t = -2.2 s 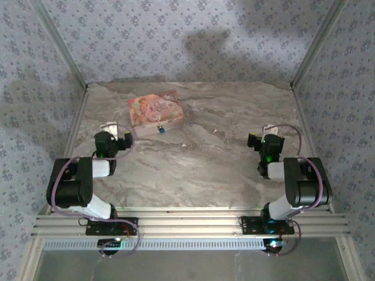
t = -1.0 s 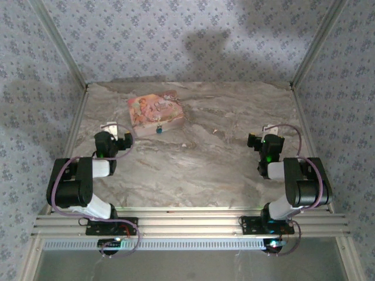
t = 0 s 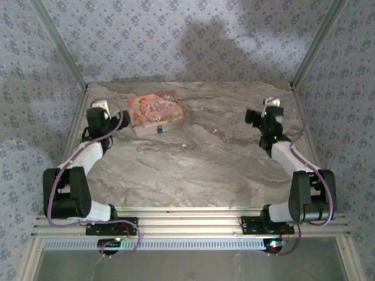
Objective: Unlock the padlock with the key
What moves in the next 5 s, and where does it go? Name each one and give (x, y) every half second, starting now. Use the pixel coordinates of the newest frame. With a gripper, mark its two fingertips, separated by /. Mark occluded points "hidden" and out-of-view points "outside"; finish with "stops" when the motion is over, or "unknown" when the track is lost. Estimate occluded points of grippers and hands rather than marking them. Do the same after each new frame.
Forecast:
pink illustrated box: (156, 113) (156, 113) (161, 116) (169, 124) stops
small blue padlock: (160, 129) (160, 129) (164, 133) (170, 141) stops
robot's left gripper: (106, 119)/(124, 114) (120, 118)/(130, 112) (137, 123)/(144, 118) (143, 133)/(151, 129) (135, 135)/(146, 131) (140, 151)/(152, 147) (142, 152)/(154, 148) (143, 151)/(155, 148) (148, 145)/(159, 141) (155, 134)/(163, 130) (170, 136)/(177, 135)
robot's right gripper: (251, 111)/(271, 114) (185, 95)/(199, 96) (176, 105)/(184, 106) (184, 119)/(195, 120) (201, 115)/(212, 117) (206, 126)/(215, 124) (211, 131)/(217, 129) (216, 130)/(216, 130) (218, 135)/(218, 135) (209, 131)/(209, 131) (186, 128)/(186, 128)

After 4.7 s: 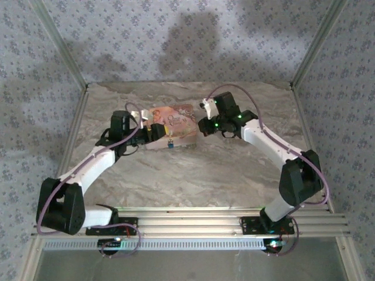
small silver key: hidden hidden hidden hidden (169, 135) (168, 135) (168, 135) (172, 128) (175, 124) stops
robot's left gripper: (160, 133)/(168, 130) (169, 131)/(176, 134) (165, 131)/(170, 126) (164, 135)/(168, 130) (165, 136)/(168, 130) (166, 136)/(169, 132) (169, 134)/(169, 134) (170, 126)/(170, 126) (174, 122)/(174, 122) (177, 128)/(177, 128) (177, 130)/(177, 130)
robot's right gripper: (199, 127)/(199, 127) (183, 130)/(183, 130) (180, 131)/(180, 131) (173, 134)/(173, 134) (171, 137)/(171, 137) (170, 137)/(170, 137) (170, 137)/(170, 137) (175, 136)/(181, 130) (192, 120)/(198, 117) (186, 125)/(190, 123) (175, 124)/(177, 123)

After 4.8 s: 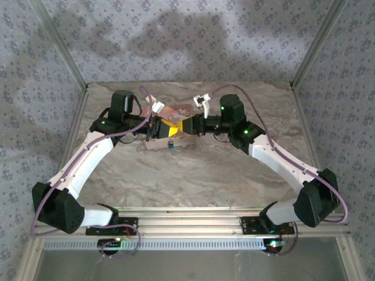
small silver key: (177, 126) hidden hidden hidden hidden (179, 125) (181, 123) (184, 121) (183, 122) (180, 121) (178, 118)
robot's left gripper: (177, 130)/(177, 130) (176, 131)/(176, 131) (177, 133)/(177, 133) (178, 134)/(178, 134) (178, 133)/(178, 133) (177, 128)/(178, 130) (170, 128)/(173, 130) (172, 128)/(178, 135) (178, 129)/(184, 138) (167, 116)/(172, 121) (175, 119)/(175, 120)
robot's right gripper: (177, 125)/(180, 124) (176, 124)/(178, 123) (175, 124)/(178, 123) (174, 128)/(176, 127) (176, 128)/(176, 128) (179, 124)/(179, 124) (182, 122)/(182, 122) (185, 119)/(185, 119) (185, 121)/(185, 121) (183, 118)/(183, 118) (179, 115)/(179, 115)

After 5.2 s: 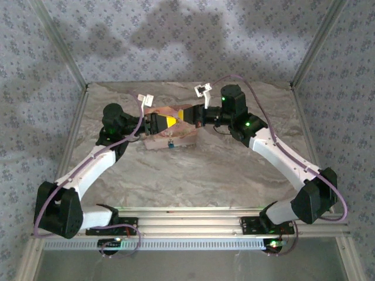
small silver key: (178, 118) (177, 118) (175, 119) (174, 121) (173, 123) (173, 123) (174, 122) (175, 121) (176, 121) (152, 118) (135, 135)
robot's left gripper: (175, 120)/(175, 121) (177, 122)/(177, 122) (175, 122)/(175, 122) (171, 123)/(171, 124) (171, 124)/(171, 124) (169, 124)/(169, 124) (171, 119)/(170, 119) (174, 120)/(174, 120) (175, 120)/(175, 120) (156, 118)/(156, 118) (130, 135)/(130, 135)
robot's right gripper: (179, 114)/(179, 114) (178, 113)/(178, 113) (177, 113)/(177, 113) (174, 116)/(175, 116) (168, 117)/(168, 117) (169, 116)/(169, 116) (170, 114)/(170, 114) (172, 113)/(172, 113) (171, 114)/(171, 114) (182, 108)/(189, 110) (193, 120)/(202, 124)

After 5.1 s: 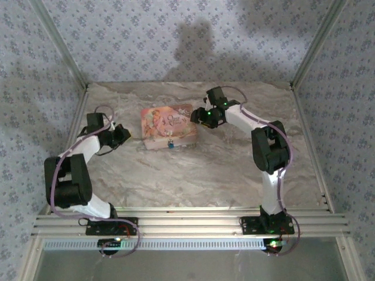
pink illustrated box: (169, 126) (180, 130) (189, 133) stops
small blue padlock: (171, 144) (180, 149) (187, 152) hidden hidden hidden hidden hidden hidden hidden hidden
small silver key: (132, 139) (149, 139) (160, 143) (156, 158) (159, 165) (160, 165) stops
robot's left gripper: (131, 136)/(131, 136) (152, 132)/(153, 132) (156, 138)/(156, 138) (153, 163)/(153, 163) (157, 166)/(157, 166) stops
robot's right gripper: (192, 121)/(201, 124) (199, 128)/(207, 131) (207, 134)/(217, 137) (181, 161)/(192, 160) (181, 153)/(190, 153) (186, 152)/(194, 152) (187, 152)/(192, 152) (186, 153)/(190, 153) (184, 153)/(191, 153) (185, 151)/(192, 151) (187, 150)/(190, 149)

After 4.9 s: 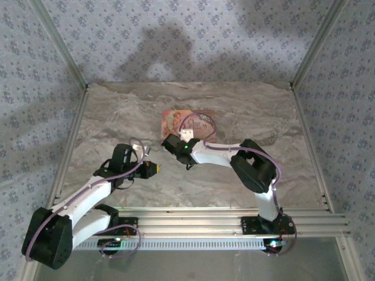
pink illustrated box: (189, 131) (186, 133) (182, 135) (183, 140) (185, 143) (185, 143) (185, 143) (183, 139) (182, 132) (182, 132) (178, 133)
small blue padlock: hidden hidden hidden (189, 150) (190, 164) hidden hidden hidden hidden hidden hidden
small silver key: (161, 167) (163, 167) (167, 167) (173, 161) (178, 153) (169, 156) (159, 160) (159, 161) (159, 161) (162, 163) (167, 161)
robot's left gripper: (158, 168)/(158, 168) (160, 168)/(160, 168) (164, 169)/(164, 169) (170, 164)/(170, 164) (175, 155)/(175, 155) (166, 157)/(166, 157) (156, 161)/(156, 161) (156, 162)/(156, 162) (156, 162)/(156, 162) (158, 165)/(158, 165) (164, 165)/(164, 165)
robot's right gripper: (187, 149)/(190, 149) (183, 152)/(185, 152) (181, 152)/(183, 152) (190, 149)/(192, 150) (192, 145)/(192, 145) (186, 160)/(191, 160) (185, 166)/(194, 165) (182, 157)/(192, 157) (182, 152)/(187, 152) (181, 152)/(184, 152) (179, 145)/(181, 145)

